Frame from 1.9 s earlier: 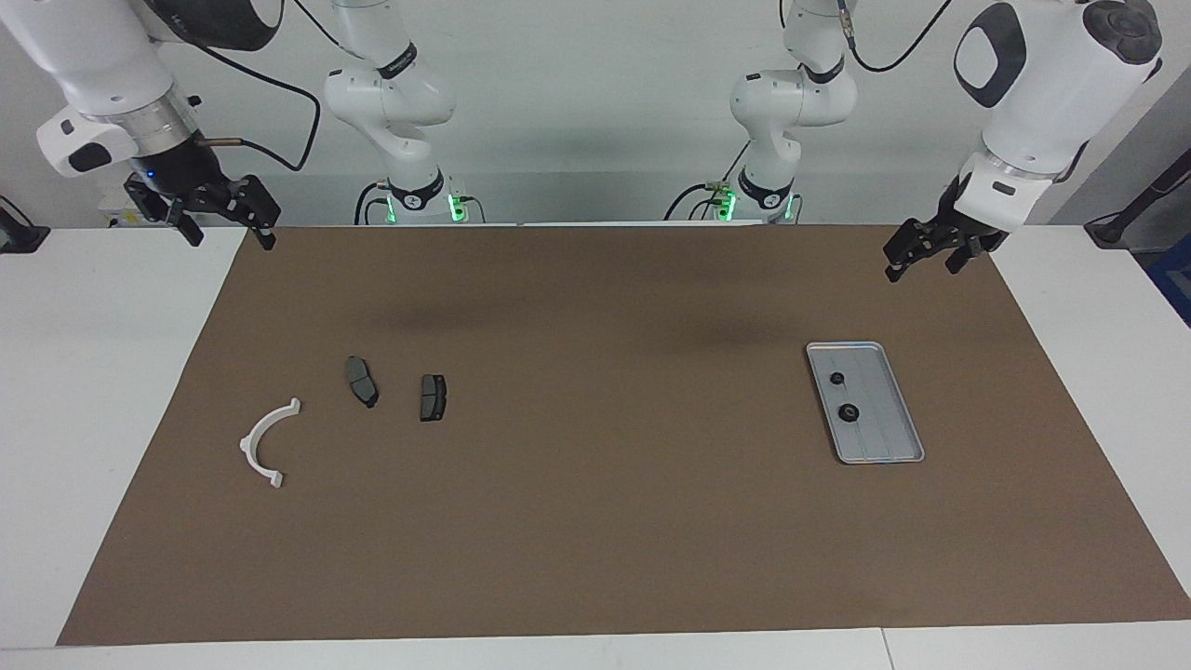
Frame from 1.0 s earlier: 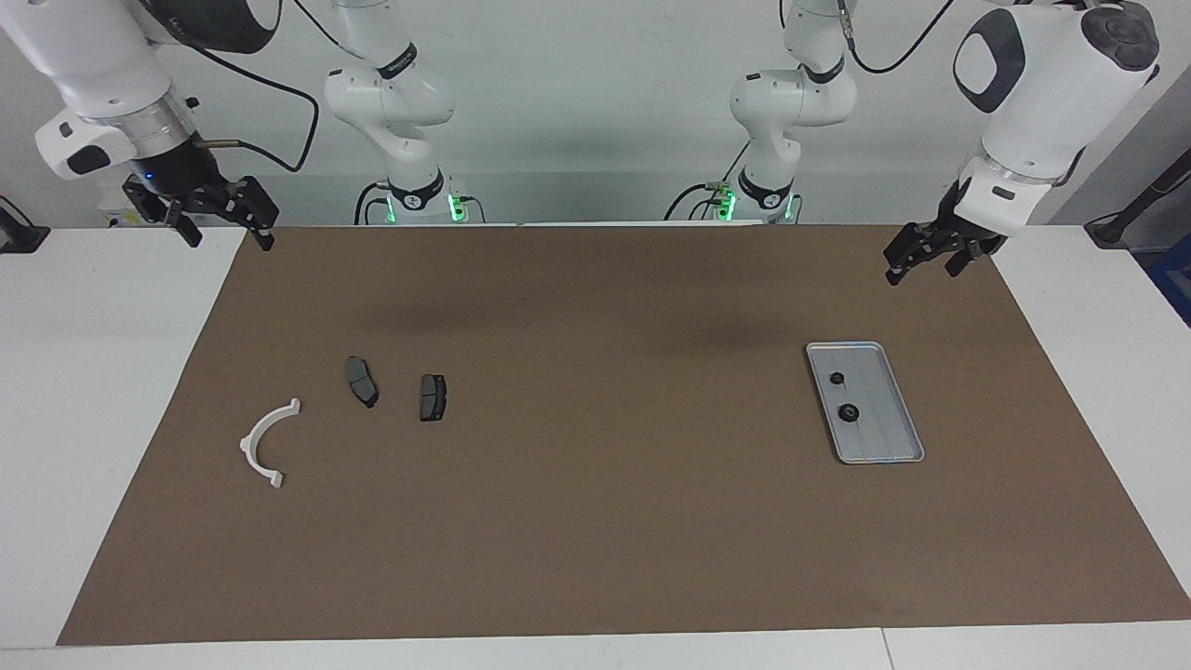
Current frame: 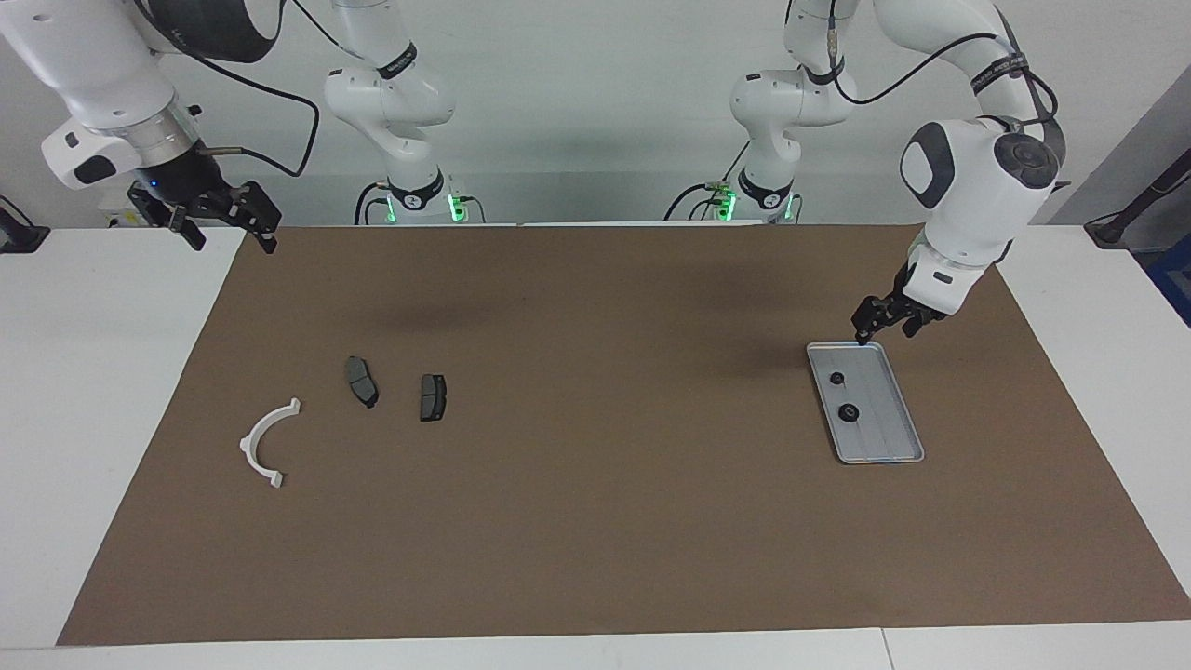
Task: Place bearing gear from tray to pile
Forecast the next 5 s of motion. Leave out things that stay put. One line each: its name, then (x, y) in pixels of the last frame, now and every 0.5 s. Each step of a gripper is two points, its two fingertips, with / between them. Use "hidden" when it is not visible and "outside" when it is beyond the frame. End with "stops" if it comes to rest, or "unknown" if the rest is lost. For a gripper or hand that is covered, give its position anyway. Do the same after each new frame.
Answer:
larger black bearing gear: (849, 411) (849, 411) (849, 411) (849, 411) (849, 411) (849, 411) (849, 411) (849, 411) (831, 405) (718, 389) (648, 387)
robot's left gripper: (863, 342)/(908, 334) (856, 376)/(888, 369) (840, 407)/(872, 400) (840, 410)/(869, 404) (840, 414)/(868, 407) (840, 417)/(868, 411) (839, 420)/(868, 414) (845, 421)/(861, 417) (834, 412)/(851, 408) (724, 400)/(740, 391) (618, 390)/(633, 381)
robot's right gripper: (202, 245)/(268, 248) (195, 244)/(261, 246) (209, 245)/(275, 246) (214, 248)/(280, 248) (215, 256)/(281, 257) (217, 260)/(283, 260) (220, 265)/(285, 265) (219, 265)/(283, 266) (219, 266)/(284, 267) (208, 275)/(273, 276) (195, 287)/(260, 288)

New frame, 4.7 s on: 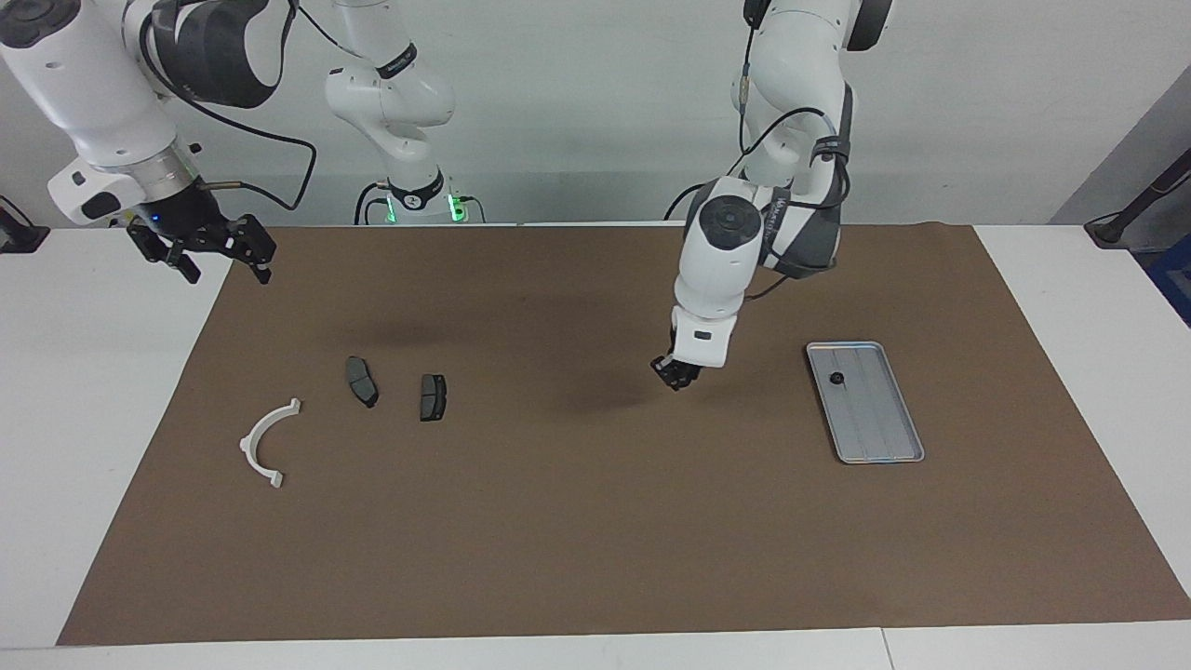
larger black bearing gear: (676, 383) (635, 388) (597, 393) stops
robot's left gripper: (679, 389)/(694, 380) (608, 399)/(623, 389) (595, 400)/(610, 391) (588, 401)/(602, 392) (586, 404)/(600, 395) (585, 406)/(600, 396) (583, 409)/(605, 393) (623, 413)/(658, 382) (716, 405)/(761, 382) (796, 401)/(844, 389) (823, 385)/(871, 378)
robot's right gripper: (199, 278)/(264, 279) (196, 293)/(261, 293) (203, 304)/(267, 304) (210, 312)/(273, 312) (210, 312)/(273, 312) (211, 315)/(274, 314) (213, 317)/(276, 316) (226, 327)/(289, 327) (342, 387)/(404, 389) (494, 389)/(549, 400) (553, 389)/(605, 400)

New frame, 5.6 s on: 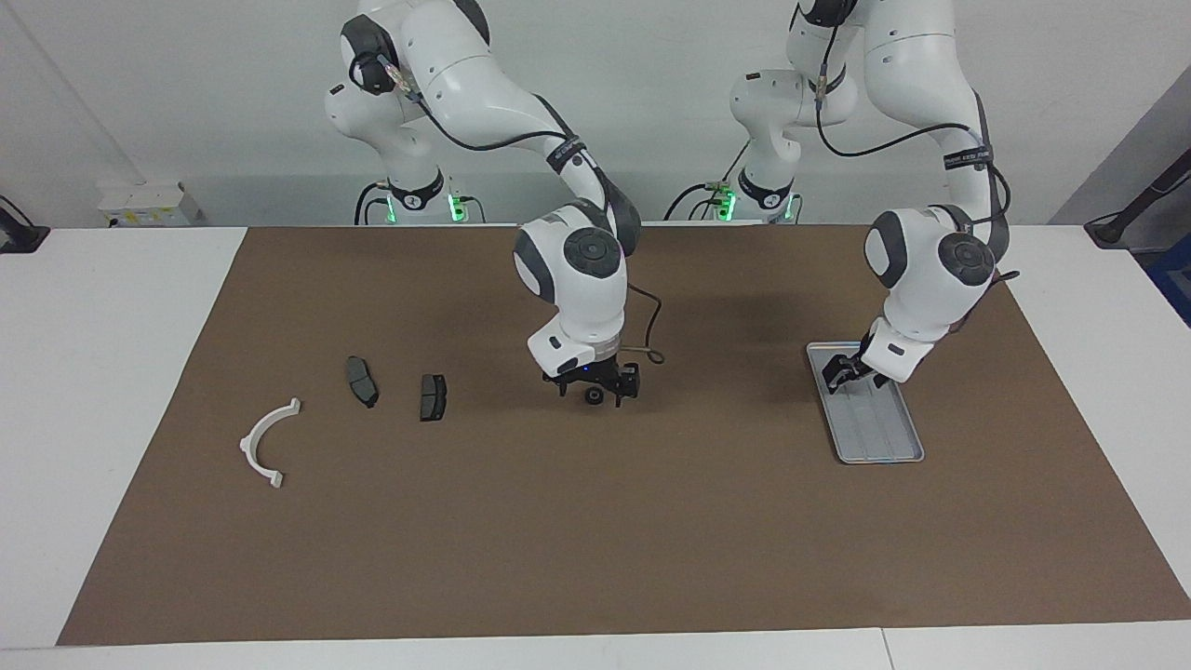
larger black bearing gear: (594, 395) (594, 395) (594, 395) (594, 395) (594, 395) (594, 395) (595, 397) (572, 408) (462, 418) (376, 427) (324, 438)
smaller black bearing gear: (837, 378) (837, 378) (837, 378) (837, 378) (837, 378) (837, 378) (839, 382) (828, 388) (759, 385) (679, 387) (609, 392)
robot's left gripper: (834, 392)/(877, 386) (832, 385)/(865, 381) (828, 380)/(859, 375) (828, 382)/(857, 378) (826, 381)/(852, 377) (833, 381)/(844, 379) (838, 386)/(850, 384) (826, 391)/(838, 389) (770, 395)/(781, 390) (624, 383)/(635, 378) (595, 396)/(606, 391)
robot's right gripper: (565, 394)/(616, 404) (567, 386)/(615, 395) (575, 383)/(623, 391) (567, 388)/(615, 397) (567, 390)/(615, 399) (577, 391)/(612, 397) (590, 391)/(608, 394) (578, 399)/(594, 402) (465, 410)/(485, 411) (298, 421)/(319, 418) (305, 433)/(324, 430)

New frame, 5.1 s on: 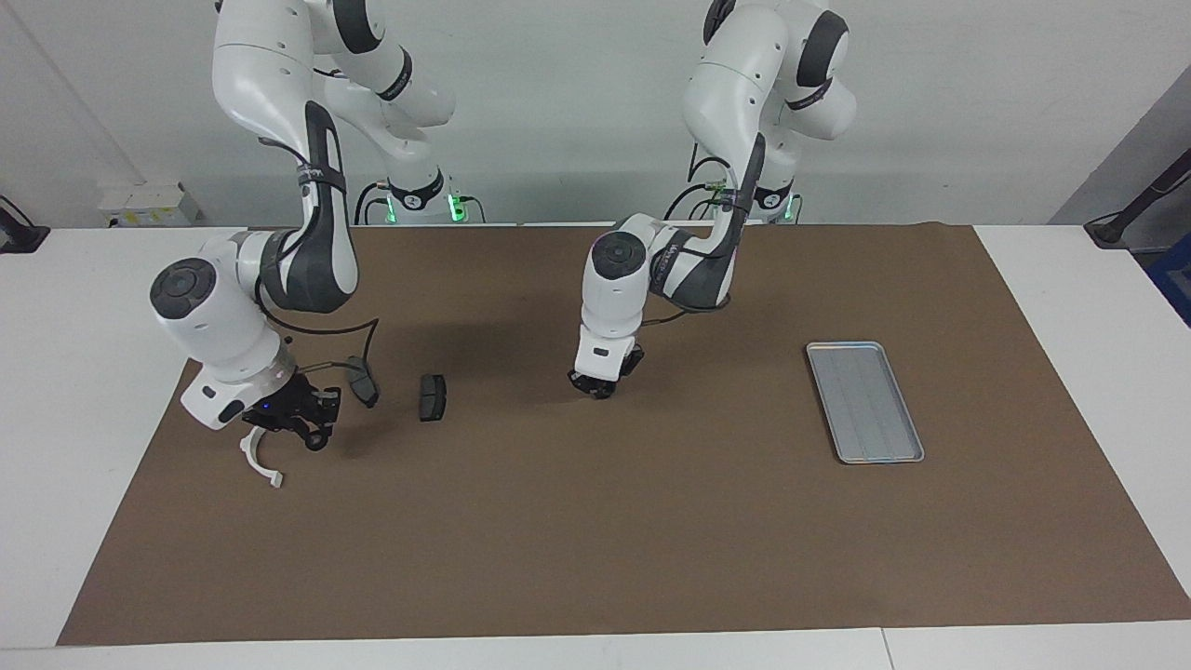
robot's left gripper: (595, 397)/(606, 392) (595, 398)/(607, 393) (590, 408)/(629, 386) (670, 402)/(710, 372) (782, 359)/(826, 333) (872, 287)/(919, 266) (893, 264)/(941, 246) (887, 265)/(938, 251) (897, 265)/(946, 250) (887, 265)/(938, 252) (897, 263)/(947, 249)
robot's right gripper: (308, 435)/(327, 432) (320, 435)/(338, 432) (318, 438)/(336, 435) (302, 436)/(356, 428) (327, 421)/(385, 415) (449, 376)/(506, 376) (545, 351)/(599, 355) (574, 378)/(624, 381) (578, 393)/(628, 395) stops

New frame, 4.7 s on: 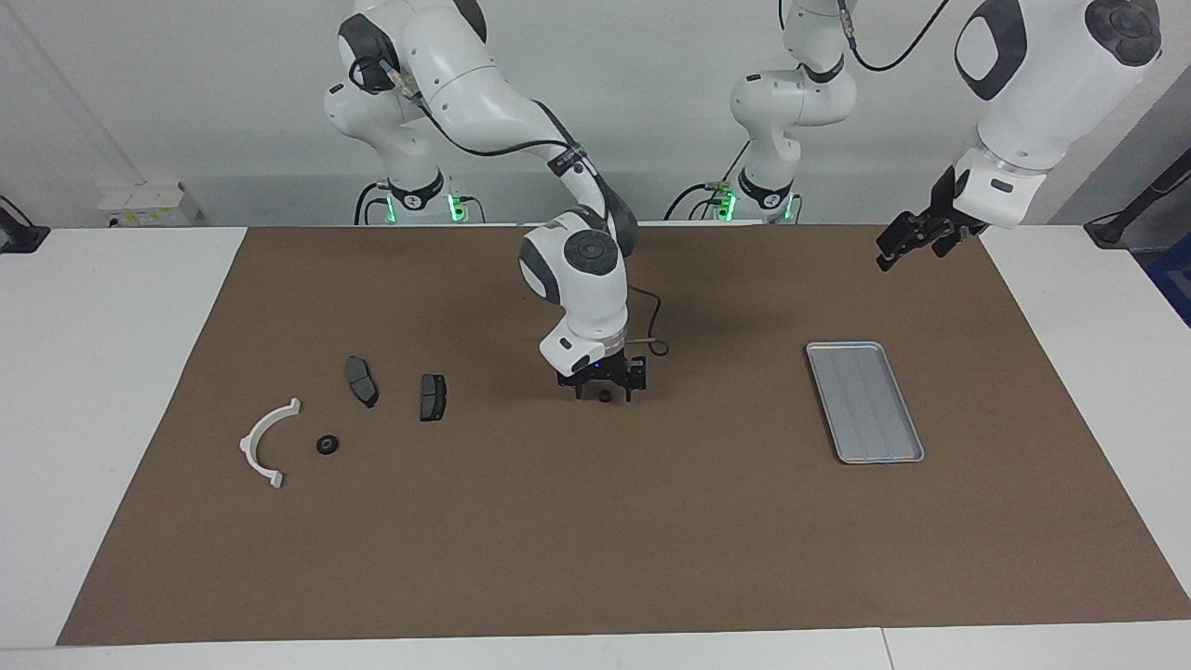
smaller black bearing gear: (605, 395) (605, 395) (605, 395) (574, 410) (473, 439) (386, 444) (365, 441) (374, 437) stops
robot's right gripper: (582, 397)/(627, 399) (584, 394)/(629, 396) (590, 397)/(618, 399) (590, 404)/(604, 404) (454, 444)/(470, 443) (369, 448)/(384, 446) (363, 444)/(378, 441) (367, 439)/(381, 437) (357, 440)/(385, 435) (330, 437)/(386, 429) (279, 381)/(344, 375)

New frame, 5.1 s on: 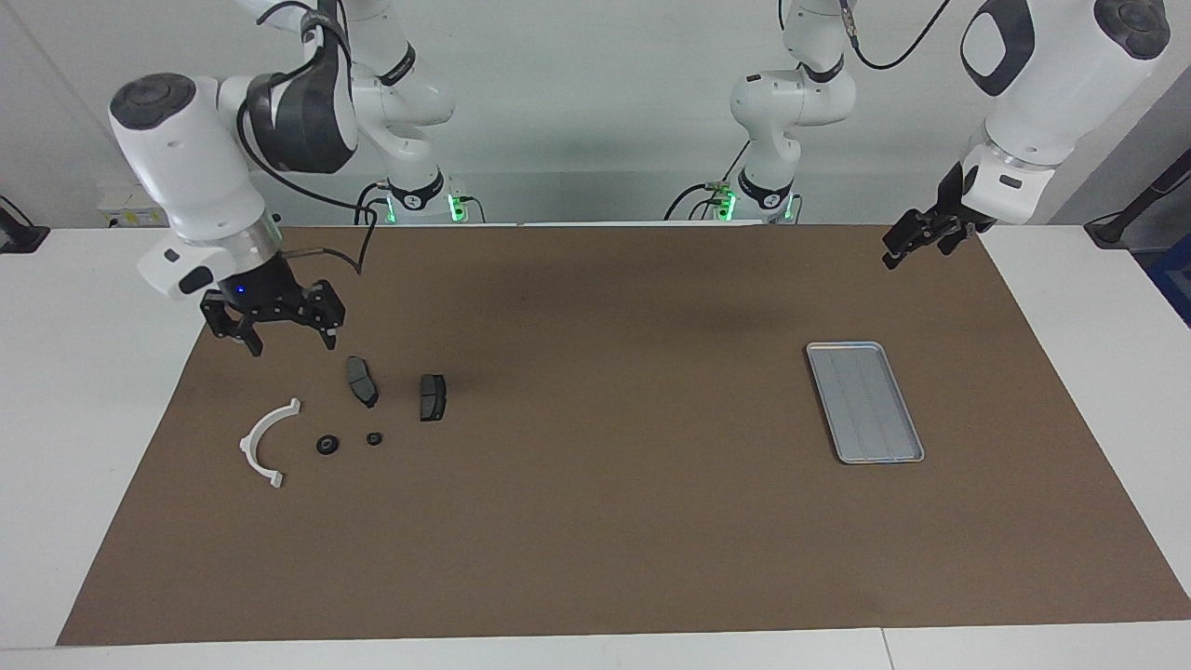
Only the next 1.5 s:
robot's right gripper: (261, 351)/(329, 345) (253, 298)/(323, 292) (248, 275)/(319, 271) (241, 263)/(310, 261)

